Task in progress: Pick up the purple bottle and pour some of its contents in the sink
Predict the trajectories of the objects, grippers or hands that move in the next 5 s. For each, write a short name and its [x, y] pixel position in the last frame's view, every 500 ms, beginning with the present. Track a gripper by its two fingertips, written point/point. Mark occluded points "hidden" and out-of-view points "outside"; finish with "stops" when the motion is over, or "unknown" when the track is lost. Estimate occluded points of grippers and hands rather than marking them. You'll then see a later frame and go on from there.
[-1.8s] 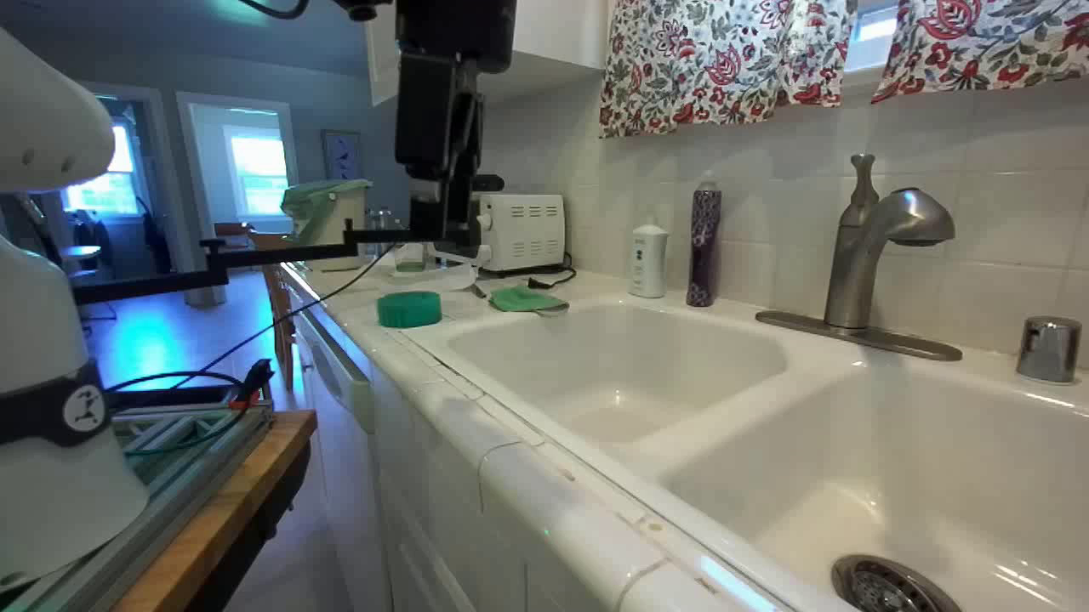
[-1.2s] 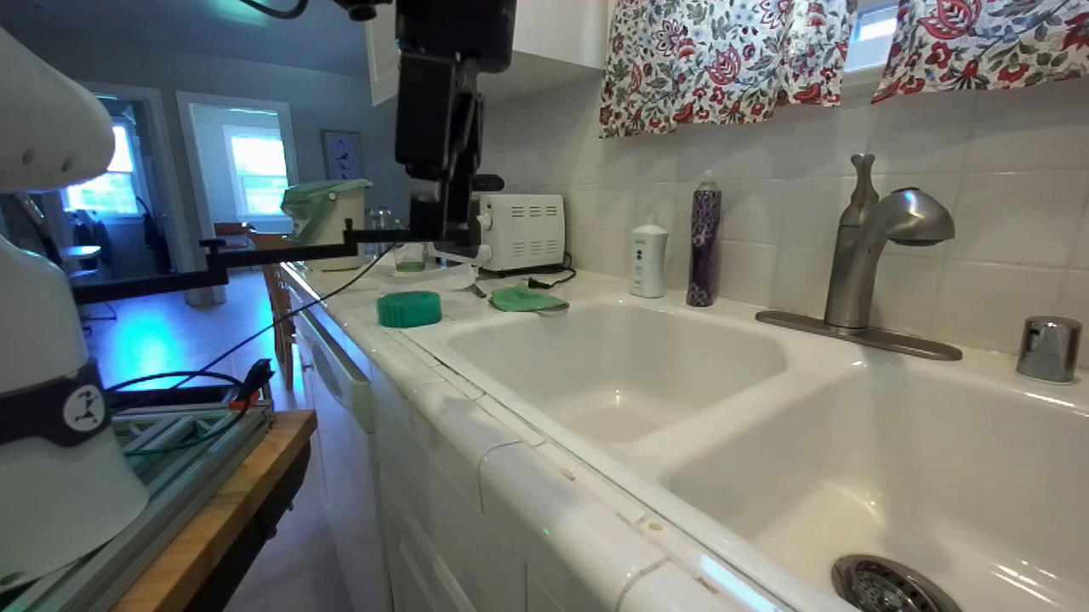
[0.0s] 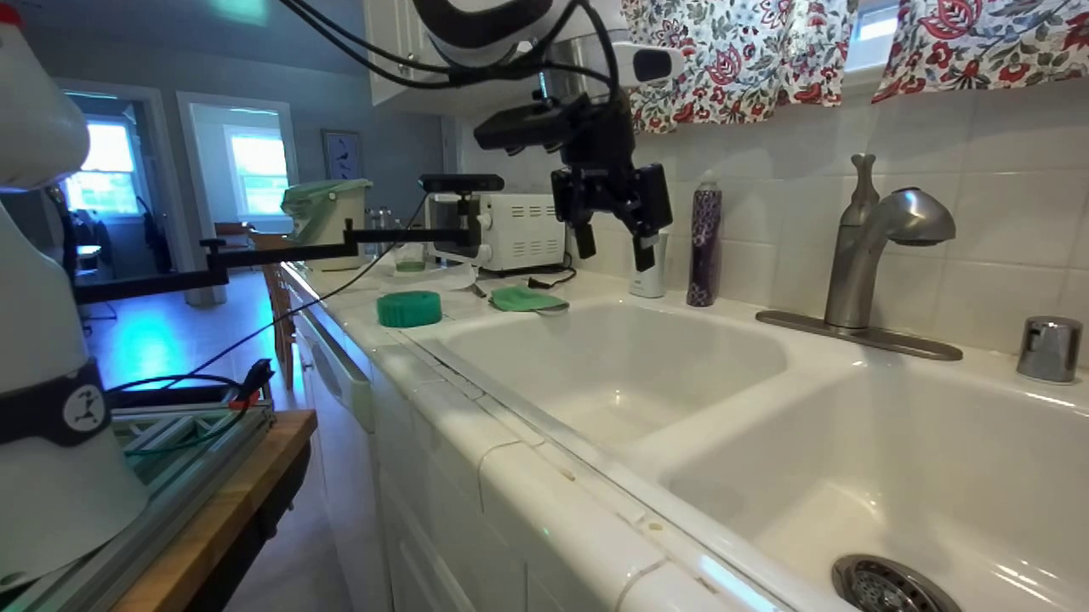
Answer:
gripper: [644, 267]/[590, 257] [664, 249]/[607, 240] [679, 243]/[622, 238] [680, 242]/[624, 237] [705, 251]/[650, 251] [720, 243]/[666, 247] [725, 244]/[673, 248] [715, 241]/[666, 246] [716, 238]/[674, 244] [718, 236]/[684, 241] [716, 238]/[689, 242]

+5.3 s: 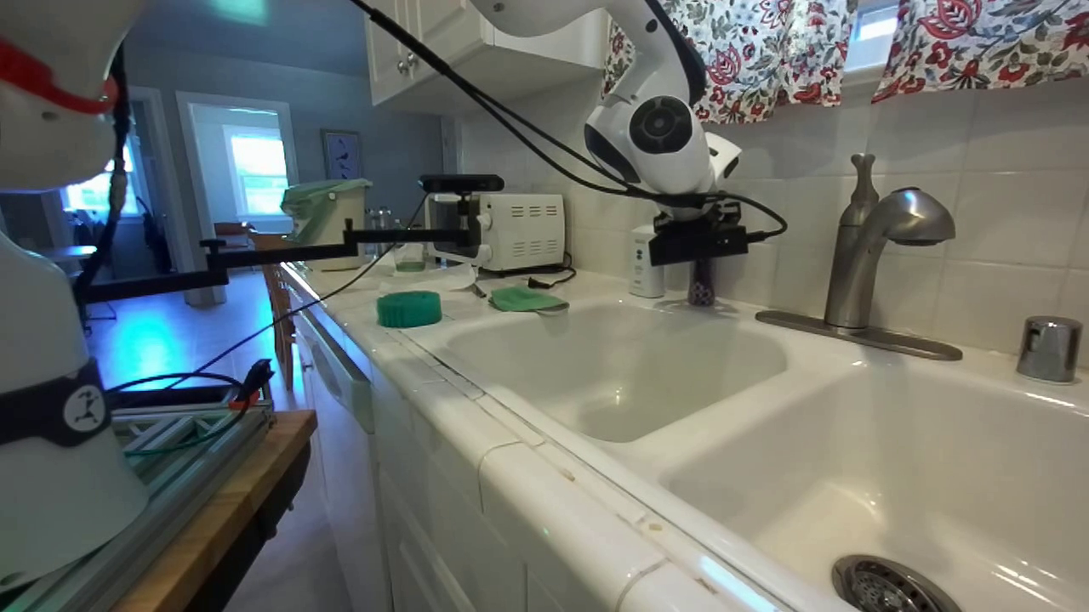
gripper: [715, 237]/[691, 241] [714, 237]/[692, 241] [716, 236]/[694, 239] [713, 219]/[690, 222] [706, 221]/[679, 223] [708, 224]/[664, 228] [707, 226]/[664, 232] [700, 226]/[657, 234] [695, 227]/[670, 232] stops

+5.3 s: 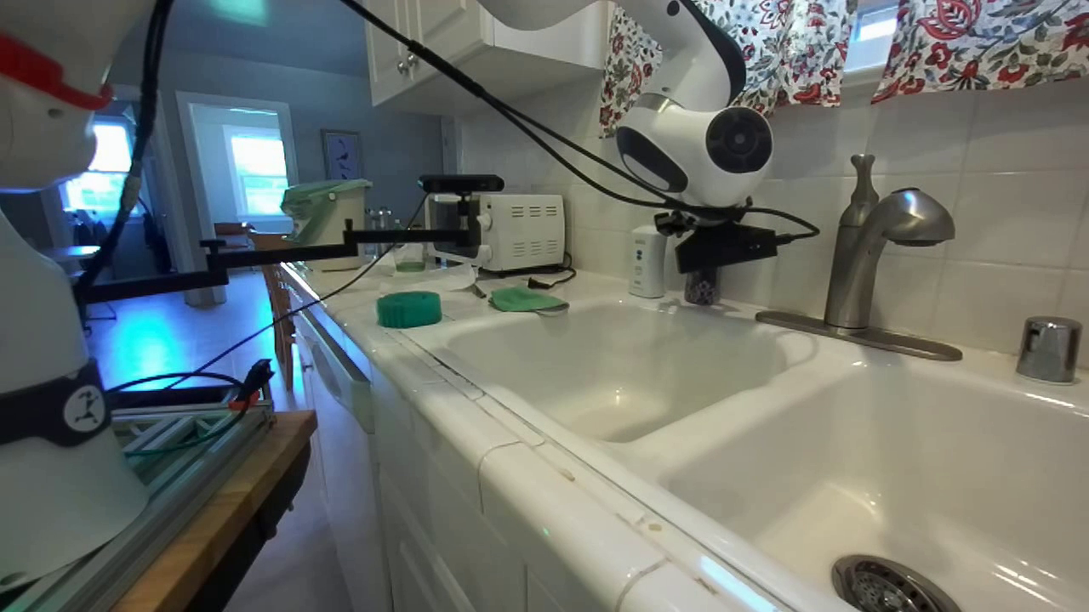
gripper: [699, 228]/[678, 232] [705, 228]/[680, 234] [712, 230]/[684, 236] [713, 237]/[681, 243] [720, 242]/[689, 249] [722, 240]/[690, 247] [727, 238]/[694, 246] [725, 241]/[694, 249] [723, 241]/[692, 248] [718, 240]/[688, 247] [710, 241]/[693, 245]

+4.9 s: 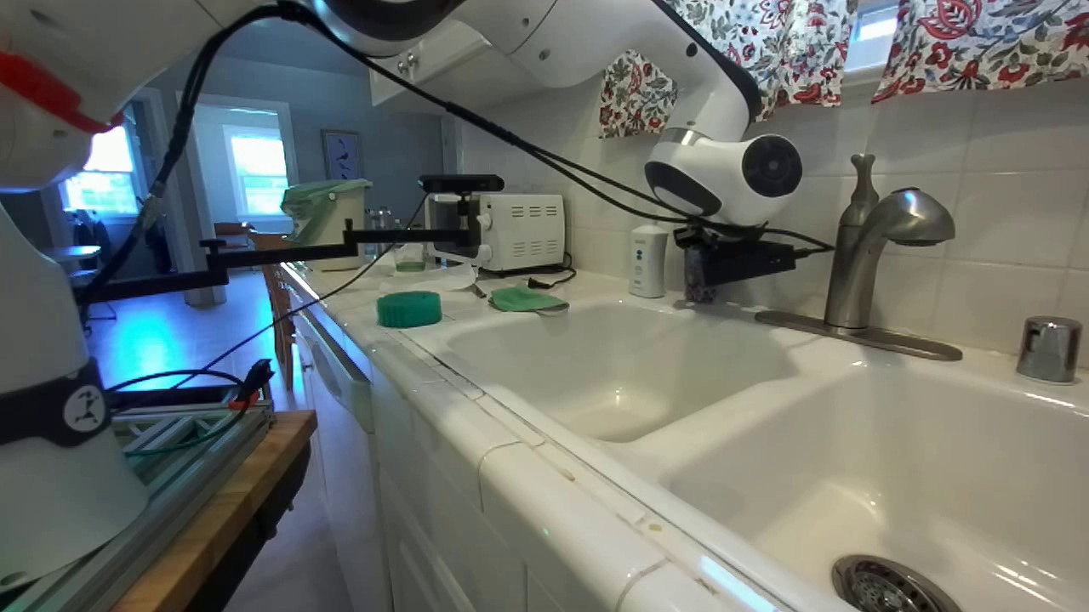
purple bottle: [703, 243] [703, 243] [703, 243] [703, 243] [701, 243] [690, 243] [675, 243] [660, 241] [645, 237] [648, 236] [654, 236]
gripper: [712, 241]/[692, 245] [710, 241]/[693, 245] [710, 241]/[693, 245] [711, 241]/[694, 245] [708, 242]/[691, 245] [702, 243]/[684, 245] [689, 246]/[670, 248] [673, 246]/[653, 248] [656, 233]/[635, 237] [650, 223]/[628, 230] [664, 218]/[640, 227]

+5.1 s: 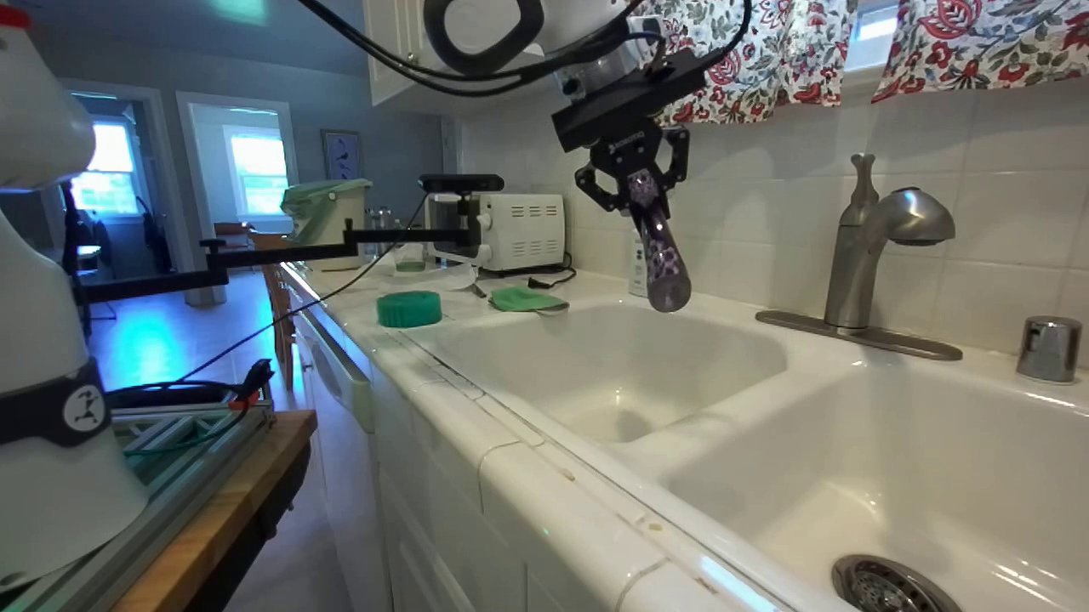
purple bottle: [655, 236] [675, 224] [684, 213] [697, 200] [716, 188] [731, 184] [745, 180] [741, 194] [724, 224] [708, 241] [691, 249]
gripper: [665, 217]/[641, 227] [683, 199]/[658, 213] [678, 187]/[653, 202] [690, 177]/[667, 192] [699, 177]/[678, 193] [718, 178]/[701, 193] [724, 182]/[709, 196] [722, 190]/[706, 204] [716, 204]/[696, 221] [703, 228]/[680, 243] [702, 231]/[678, 244]

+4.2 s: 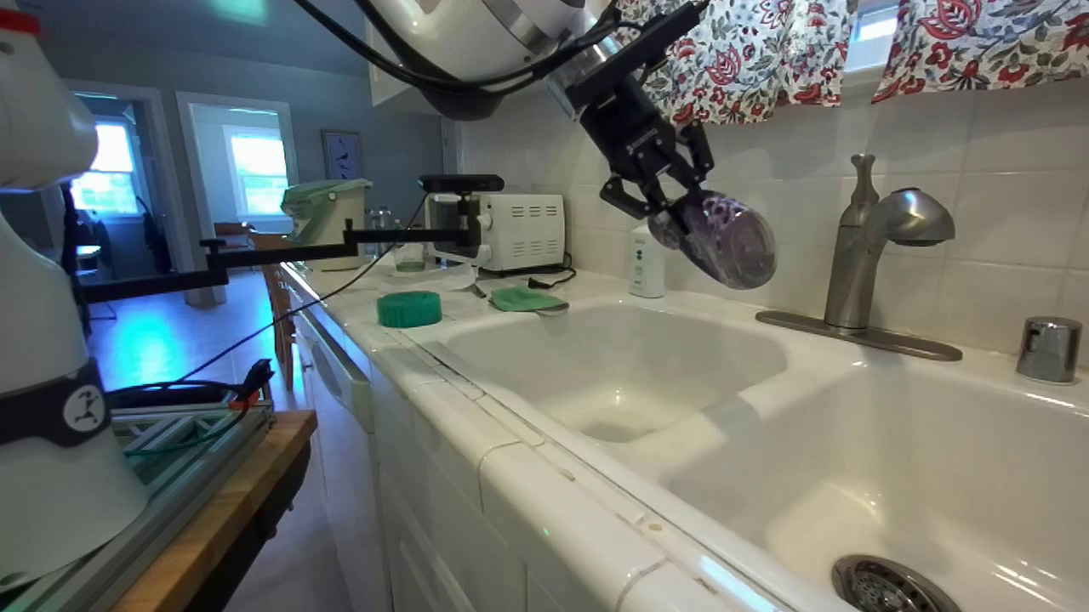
purple bottle: [718, 236] [701, 244] [684, 252] [682, 246] [690, 232] [686, 212] [676, 211] [673, 210] [682, 205] stops
gripper: [711, 214]/[689, 230] [702, 231]/[679, 245] [697, 232]/[674, 244] [682, 230]/[662, 241] [696, 217]/[677, 226] [694, 196]/[674, 205] [691, 202]/[671, 208] [676, 206]/[657, 211] [694, 197]/[675, 202] stops

